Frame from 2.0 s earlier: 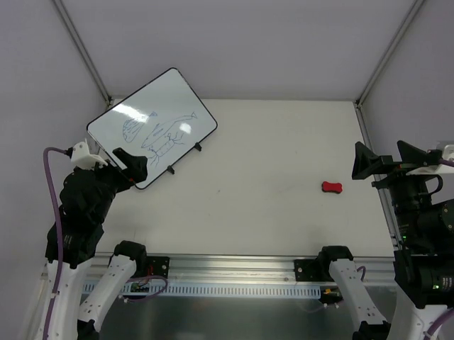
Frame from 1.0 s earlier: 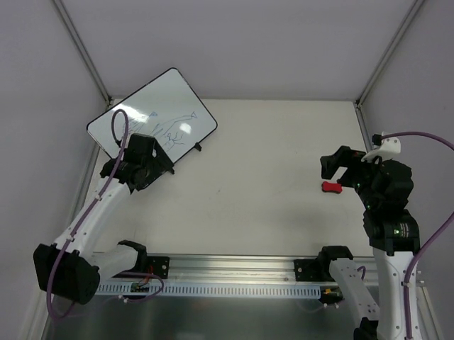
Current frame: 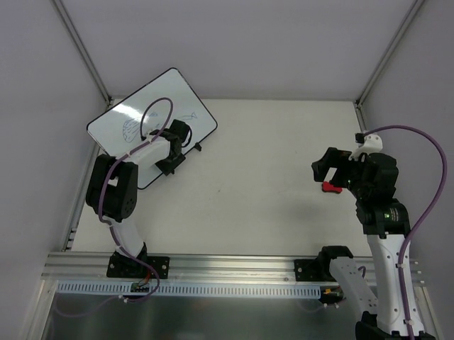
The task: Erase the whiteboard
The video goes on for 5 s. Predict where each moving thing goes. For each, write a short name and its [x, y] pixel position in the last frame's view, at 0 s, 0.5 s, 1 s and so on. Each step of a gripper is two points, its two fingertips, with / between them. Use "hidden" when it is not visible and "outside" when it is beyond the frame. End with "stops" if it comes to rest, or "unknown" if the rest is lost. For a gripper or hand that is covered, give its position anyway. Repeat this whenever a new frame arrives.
black-framed whiteboard: [153, 127] [153, 127] [154, 128] [168, 133] [195, 139] [201, 142] [205, 144] stops
robot's left gripper: [167, 172]/[175, 165] [168, 175]/[174, 170] [171, 173]/[173, 171] [185, 177]/[188, 176] [199, 189]/[202, 188] [201, 196]/[204, 196] [201, 203]/[218, 202] [198, 190]/[223, 189] [172, 171]/[198, 167] [166, 171]/[192, 167] [166, 172]/[191, 168]
robot's right gripper: [314, 164]/[340, 166] [312, 163]/[338, 166] [312, 164]/[338, 166] [311, 165]/[337, 167] [312, 169]/[337, 173] [329, 179]/[352, 194] [337, 188]/[354, 205] [330, 183]/[344, 200] [328, 179]/[338, 194] [328, 180]/[334, 190] [329, 180]/[335, 190]

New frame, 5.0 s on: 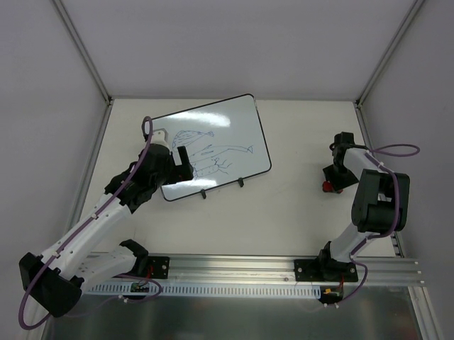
red bone-shaped eraser: [332, 187] [331, 186] [300, 161] [257, 141] [231, 138] [220, 143] [218, 152] [216, 161] [221, 156] [224, 152] [216, 173]
robot's left gripper: [165, 171]/[191, 168] [164, 171]/[190, 167] [149, 166]/[174, 157] [136, 160]/[157, 150] [141, 152]/[160, 145] [139, 155]/[157, 147] [135, 155]/[155, 147] [136, 157]/[156, 148] [137, 157]/[156, 148] stops
robot's right gripper: [329, 180]/[335, 190] [331, 183]/[333, 187] [308, 162]/[311, 163] [254, 134]/[257, 133] [229, 135]/[231, 133] [218, 141]/[220, 138] [211, 174]/[212, 171] [212, 181]/[214, 178] [231, 142]/[233, 140] [230, 143]/[233, 140] [216, 176]/[218, 173]

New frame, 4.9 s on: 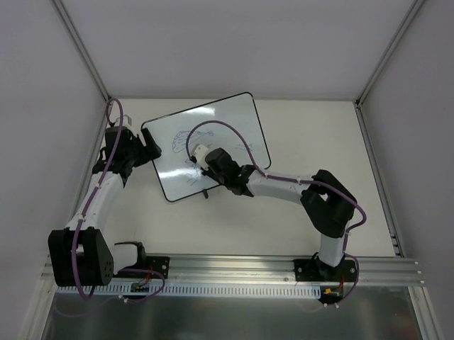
red bone-shaped eraser: [214, 176] [228, 161] [242, 146] [235, 151] [222, 176] [225, 165] [225, 147] [239, 150] [250, 153] [247, 145] [246, 140]
robot's right gripper: [218, 170]/[220, 167] [221, 173]/[223, 171] [247, 142]/[250, 140] [241, 145]/[243, 143] [221, 177]/[223, 174] [227, 168]/[229, 166] [227, 136]/[230, 134] [242, 142]/[245, 141] [258, 152]/[261, 151] [249, 141]/[252, 140] [246, 137]/[249, 136]

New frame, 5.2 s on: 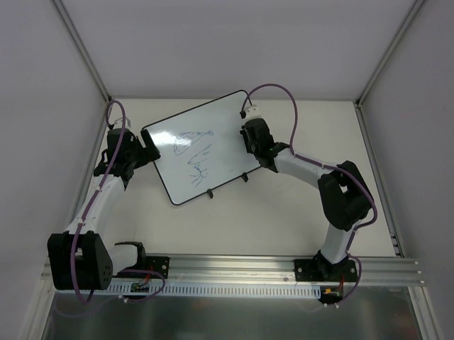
red bone-shaped eraser: [248, 142] [238, 152] [235, 162] [235, 170] [228, 163] [216, 151] [212, 154] [226, 156] [250, 143] [248, 137] [236, 143]
robot's right gripper: [250, 140]/[253, 139] [240, 151]/[243, 149] [224, 173]/[227, 172] [232, 173]/[235, 171] [235, 171]/[238, 169] [217, 148]/[220, 146] [209, 150]/[212, 148] [229, 155]/[232, 154] [255, 143]/[258, 142] [252, 138]/[255, 137] [237, 145]/[240, 144]

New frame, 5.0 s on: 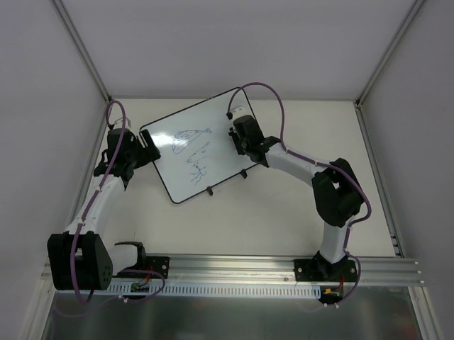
red bone-shaped eraser: [237, 142] [223, 157] [209, 171] [201, 166] [200, 150] [201, 159] [207, 168] [208, 149] [205, 145] [197, 157] [188, 167]
robot's right gripper: [239, 144]/[242, 143] [214, 159]/[217, 157] [201, 177]/[203, 175] [205, 159]/[207, 157] [204, 146]/[206, 144] [202, 157]/[205, 155] [211, 173]/[213, 171] [217, 139]/[219, 137] [212, 141]/[214, 139] [199, 155]/[201, 153] [192, 165]/[194, 163]

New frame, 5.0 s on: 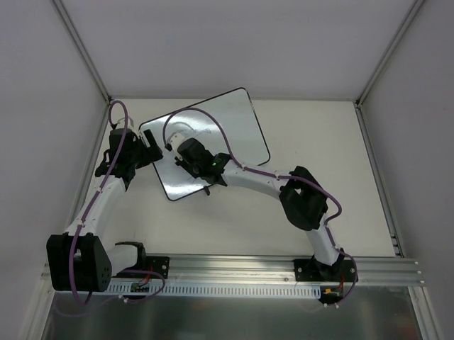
red bone-shaped eraser: [188, 168] [197, 176] [206, 174] [211, 160] [213, 149] [210, 142] [205, 136] [186, 142] [196, 138] [225, 129] [204, 132]
robot's left gripper: [139, 158]/[160, 150] [139, 158]/[160, 150] [139, 158]/[160, 150] [127, 132]/[145, 125] [137, 126]/[150, 123] [148, 126]/[151, 126] [149, 128]/[151, 128] [149, 132]/[152, 132] [149, 134]/[152, 135] [152, 137]/[154, 137] [152, 139]/[154, 139]
robot's right gripper: [192, 165]/[194, 163] [201, 174]/[203, 172] [209, 173]/[211, 171] [211, 156]/[213, 153] [213, 150]/[215, 147] [207, 136]/[210, 134] [207, 130]/[210, 128] [186, 139]/[189, 136] [184, 142]/[186, 140] [228, 128]/[231, 127] [199, 131]/[202, 129]

